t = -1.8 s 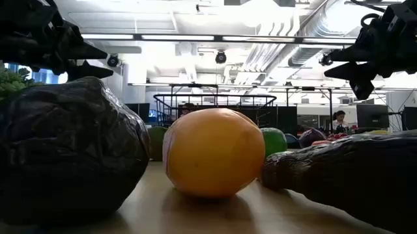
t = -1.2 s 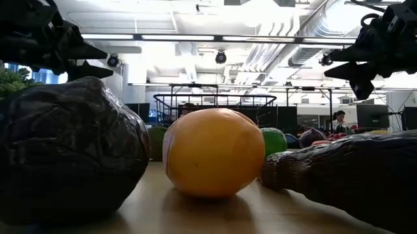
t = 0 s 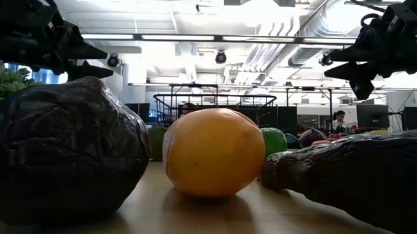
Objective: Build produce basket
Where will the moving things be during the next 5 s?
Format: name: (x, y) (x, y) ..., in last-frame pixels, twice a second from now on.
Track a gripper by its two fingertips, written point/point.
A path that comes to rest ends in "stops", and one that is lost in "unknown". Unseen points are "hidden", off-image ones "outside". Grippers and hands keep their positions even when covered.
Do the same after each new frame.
robot's right gripper: (329, 61)/(325, 73) (329, 61)/(325, 73) (329, 61)/(325, 73) (329, 61)/(325, 74) (329, 58)/(325, 71) (320, 57)/(319, 70) (306, 63)/(314, 73) (300, 81)/(319, 91) (300, 105)/(320, 111) (303, 122)/(318, 123) (309, 127)/(312, 126)

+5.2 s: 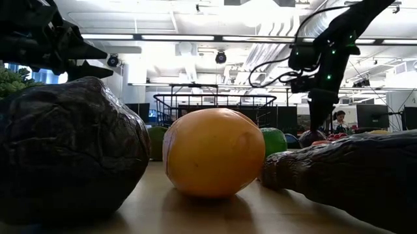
dark purple fig: (312, 139) (312, 139) (311, 138) (306, 108) (286, 94) (266, 80) (254, 89) (245, 104) hidden hidden hidden
robot's right gripper: (311, 133)/(312, 132) (313, 147)/(316, 144) (312, 144)/(315, 143) (302, 109)/(310, 111) (281, 80)/(291, 86) (258, 76)/(269, 81) (242, 96)/(254, 101) (237, 105)/(252, 110) (234, 102)/(252, 108) (236, 81)/(253, 89) (244, 65)/(260, 75)

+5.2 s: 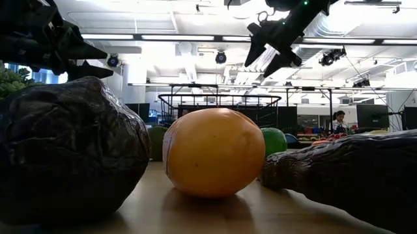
robot's left gripper: (113, 73)/(107, 58) (114, 77)/(113, 58) (115, 75)/(117, 56) (114, 46)/(113, 27) (117, 41)/(124, 26) (110, 67)/(123, 60) (110, 95)/(124, 91) (109, 98)/(124, 94) (98, 99)/(114, 97) (99, 103)/(115, 102) (106, 109)/(121, 107)

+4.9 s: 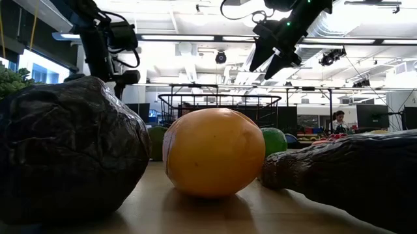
small yellow-orange fruit: hidden hidden hidden hidden hidden hidden hidden (132, 102) (152, 95) (172, 87) (180, 91)
robot's left gripper: (105, 108)/(120, 107) (104, 109)/(119, 107) (96, 116)/(118, 114) (93, 128)/(117, 126) (92, 136)/(116, 134) (96, 139)/(114, 138) (104, 126)/(118, 123) (133, 94)/(144, 89) (165, 69)/(174, 61) (176, 80)/(186, 71) (179, 94)/(189, 87)

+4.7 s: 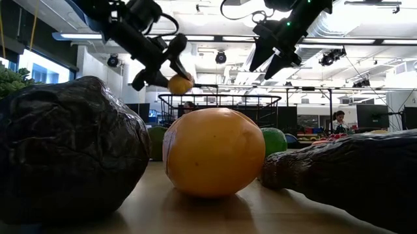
small yellow-orange fruit: (180, 84) (180, 95) hidden hidden hidden hidden hidden hidden hidden hidden hidden
robot's left gripper: (178, 89)/(188, 81) (177, 98)/(189, 90) (174, 99)/(192, 88) (174, 92)/(191, 80) (177, 67)/(193, 56) (164, 66)/(179, 53) (150, 63)/(163, 48) (152, 60)/(164, 42) (151, 59)/(163, 37) (144, 53)/(162, 27) (116, 60)/(136, 42)
robot's right gripper: (251, 71)/(264, 79) (251, 71)/(264, 79) (251, 71)/(264, 79) (251, 71)/(264, 79) (251, 71)/(264, 79) (249, 70)/(265, 80) (245, 63)/(262, 80) (242, 45)/(257, 70) (251, 25)/(255, 54) (261, 25)/(255, 52) (275, 77)/(255, 91)

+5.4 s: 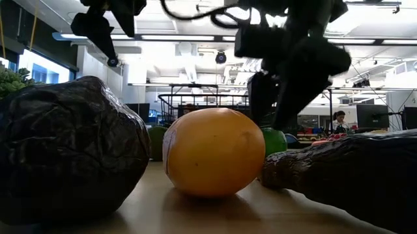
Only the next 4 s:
bright green lime: (267, 145) (266, 145) (264, 144) (260, 117) (254, 79) (237, 52) (228, 59) (220, 87) (217, 102)
robot's left gripper: (115, 59)/(132, 39) (114, 58)/(129, 37) (113, 58)/(127, 38) (109, 57)/(122, 35) (113, 58)/(125, 39) (115, 58)/(124, 39) (115, 58)/(126, 40) (117, 57)/(129, 39) (117, 56)/(130, 36)
robot's right gripper: (273, 131)/(254, 130) (268, 144)/(254, 140) (271, 153)/(259, 148) (271, 135)/(266, 136) (253, 77)/(257, 85) (231, 49)/(237, 57) (222, 55)/(227, 61) (215, 91)/(220, 96) (212, 104)/(217, 109)

